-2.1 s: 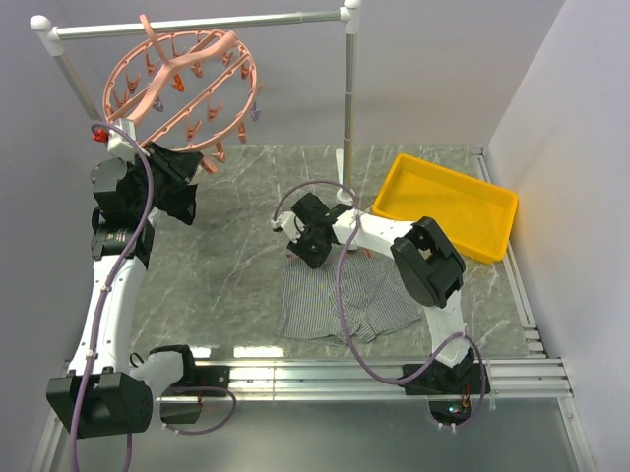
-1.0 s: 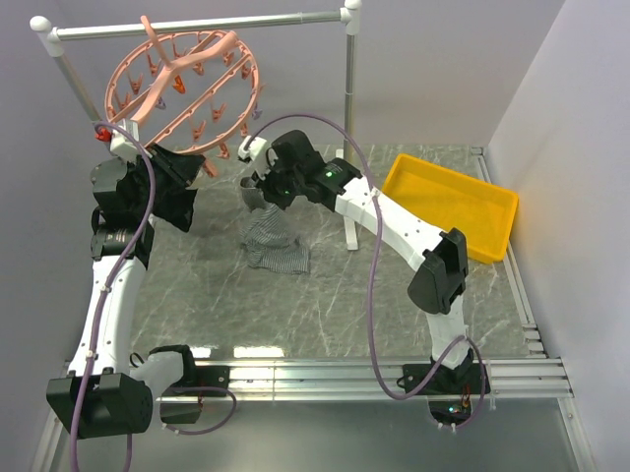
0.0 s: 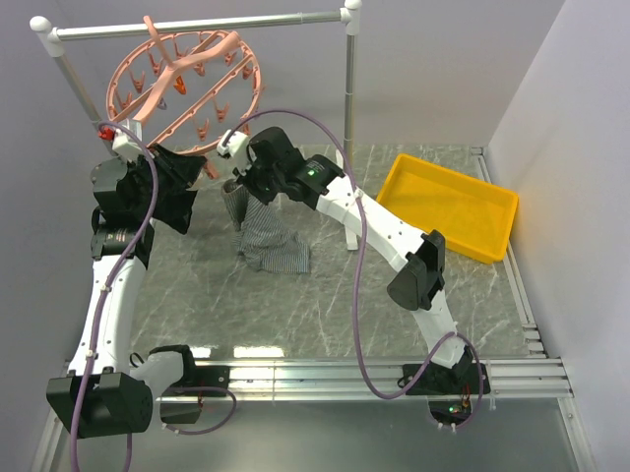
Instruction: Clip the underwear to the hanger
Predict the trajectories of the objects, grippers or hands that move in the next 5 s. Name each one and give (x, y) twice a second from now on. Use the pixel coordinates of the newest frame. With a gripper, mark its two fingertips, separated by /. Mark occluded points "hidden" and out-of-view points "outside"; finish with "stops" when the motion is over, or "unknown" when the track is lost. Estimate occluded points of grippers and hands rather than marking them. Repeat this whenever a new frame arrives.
grey striped underwear: (264, 234) (260, 225) (259, 223) (258, 221) (256, 217) (254, 215) (249, 222) (246, 227) (248, 226) (250, 225) (245, 232)
robot's right gripper: (251, 191)/(251, 191) (245, 185)/(245, 185) (240, 179)/(240, 179) (238, 176)/(238, 176) (235, 170)/(235, 170) (233, 166)/(233, 166) (229, 172)/(229, 172) (231, 172)/(231, 172) (233, 172)/(233, 172) (230, 173)/(230, 173) (227, 183)/(227, 183)

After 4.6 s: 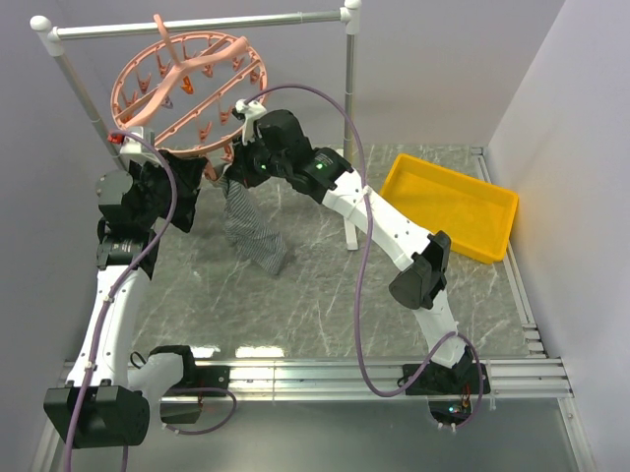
grey striped underwear: (251, 225) (242, 235) (248, 233) (250, 232) (250, 231) (245, 231) (239, 231) (234, 231) stops
robot's left gripper: (201, 158)/(205, 158) (200, 158)/(204, 158) (200, 158)/(204, 158) (197, 158)/(207, 159) (195, 155)/(210, 157) (190, 145)/(217, 150) (190, 162)/(219, 167) (190, 202)/(217, 205) (219, 238)/(242, 255) (250, 251)/(260, 282) (260, 232)/(263, 262)
robot's right gripper: (229, 174)/(229, 174) (227, 183)/(227, 183) (230, 179)/(230, 179) (231, 178)/(231, 178) (231, 178)/(231, 178) (228, 179)/(228, 179) (228, 188)/(232, 186) (245, 218)/(262, 206) (281, 205)/(296, 200) (280, 215)/(295, 211) (291, 198)/(305, 199)

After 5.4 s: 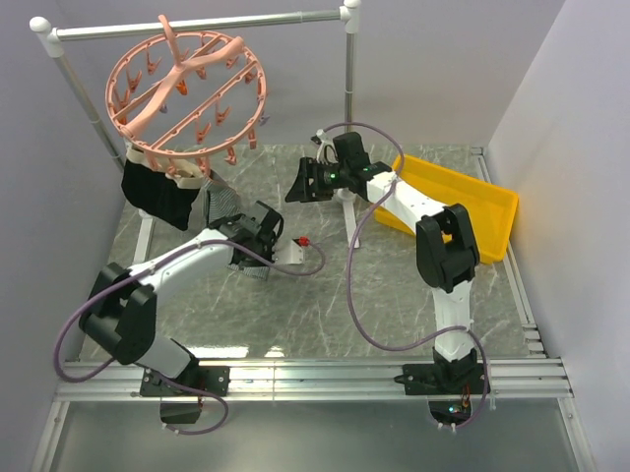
grey striped underwear: (233, 229) (234, 229) (234, 228) (233, 229) (236, 230) (233, 228) (229, 232) (225, 239) stops
robot's left gripper: (250, 257)/(250, 257) (246, 255)/(245, 283) (252, 260)/(251, 270) (245, 264)/(245, 266) (260, 245)/(254, 277) (247, 247)/(246, 256) (236, 254)/(236, 254) (229, 279)/(229, 279) (233, 276)/(233, 276) (236, 272)/(236, 272) (237, 271)/(237, 271)
robot's right gripper: (286, 199)/(300, 200) (277, 199)/(290, 200) (274, 198)/(291, 199) (264, 201)/(281, 202) (262, 202)/(281, 203) (263, 201)/(283, 203) (260, 201)/(279, 203) (248, 215)/(262, 218) (248, 229)/(254, 228) (246, 238)/(249, 238) (242, 249)/(242, 249)

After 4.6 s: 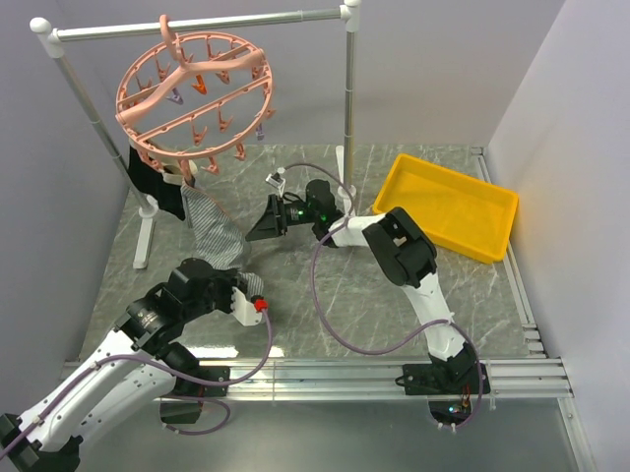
grey striped underwear: (220, 241) (224, 242) (236, 234) (245, 233) (251, 232) (253, 231) (251, 231) (248, 230) (246, 230) (246, 231) (253, 221)
black underwear with beige waistband: (159, 183) (160, 185) (159, 184) (163, 186) (168, 187) (172, 188) (173, 189) (171, 189) (167, 187) stops
robot's left gripper: (236, 272)/(236, 272) (238, 271)/(238, 273) (241, 219)/(257, 248) (238, 212)/(253, 238) (246, 207)/(255, 236) (254, 218)/(256, 235) (254, 230)/(254, 230) (249, 236)/(249, 236) (248, 239)/(248, 239) (248, 237)/(248, 237) (229, 217)/(241, 234)
robot's right gripper: (245, 239)/(247, 239) (245, 249)/(245, 249) (252, 226)/(252, 226) (262, 235)/(262, 235) (265, 240)/(265, 240) (265, 241)/(265, 241) (264, 243)/(266, 239) (294, 241)/(304, 224) (285, 257)/(292, 241) (277, 245)/(277, 245) (298, 223)/(298, 223)

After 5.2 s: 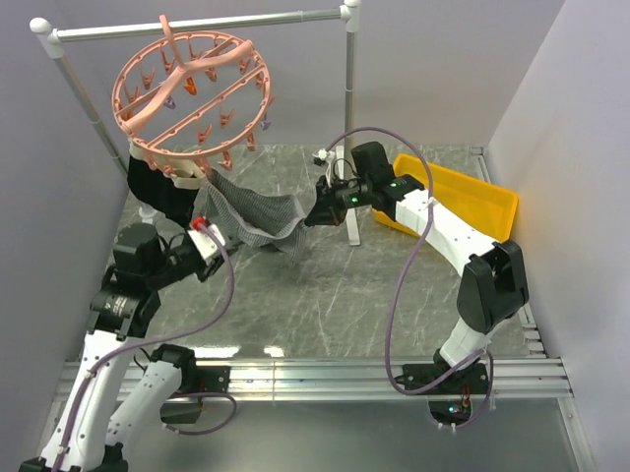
grey striped underwear: (256, 217) (261, 221) (259, 222) (249, 226) (235, 236) (242, 223) (247, 222) (248, 221) (244, 220) (233, 224) (224, 225)
black underwear with beige waistband: (164, 187) (169, 188) (176, 191) (179, 192) (168, 189) (163, 186) (165, 186) (168, 192) (174, 190) (164, 187) (157, 182)
robot's left gripper: (233, 238)/(238, 247) (259, 245)/(260, 248) (274, 214)/(275, 215) (264, 206)/(265, 208) (248, 215)/(250, 217) (269, 220)/(274, 225) (269, 217)/(277, 225) (253, 208)/(264, 216) (240, 220)/(253, 227) (231, 219)/(245, 225) (225, 218)/(241, 224)
robot's right gripper: (305, 222)/(305, 222) (311, 229)/(311, 229) (283, 255)/(283, 255) (255, 239)/(255, 239) (241, 235)/(241, 235) (286, 223)/(286, 223) (275, 239)/(275, 239) (272, 248)/(272, 248) (264, 248)/(265, 247) (257, 258)/(261, 256) (259, 246)/(269, 239)

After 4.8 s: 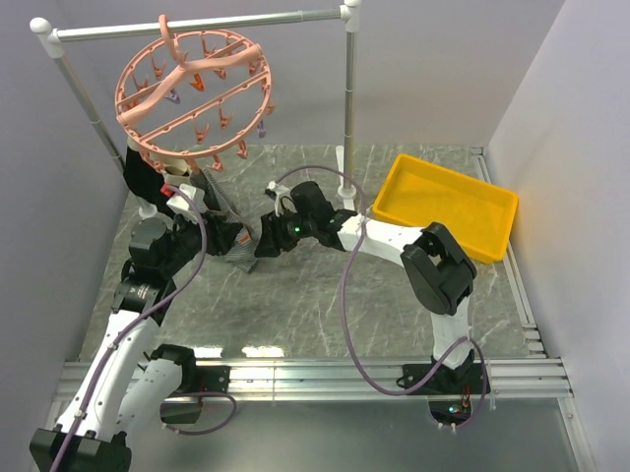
round pink clip hanger: (193, 93) (194, 94) (194, 94) (195, 94) (193, 94) (190, 94) (187, 93) (185, 94) (183, 94) stops
robot's left gripper: (226, 218)/(241, 224) (222, 212)/(240, 218) (185, 190)/(202, 191) (169, 183)/(187, 185) (184, 198)/(200, 203) (193, 201)/(212, 212) (195, 199)/(214, 211) (196, 199)/(215, 210) (196, 198)/(215, 210) (211, 189)/(230, 202) (216, 167)/(238, 178)
robot's right gripper: (255, 254)/(265, 247) (275, 227)/(286, 219) (269, 189)/(279, 177) (234, 179)/(245, 162) (234, 177)/(247, 159) (229, 162)/(243, 141) (223, 160)/(237, 139) (221, 157)/(234, 137) (223, 152)/(228, 144) (222, 152)/(228, 146) (219, 153)/(226, 149)

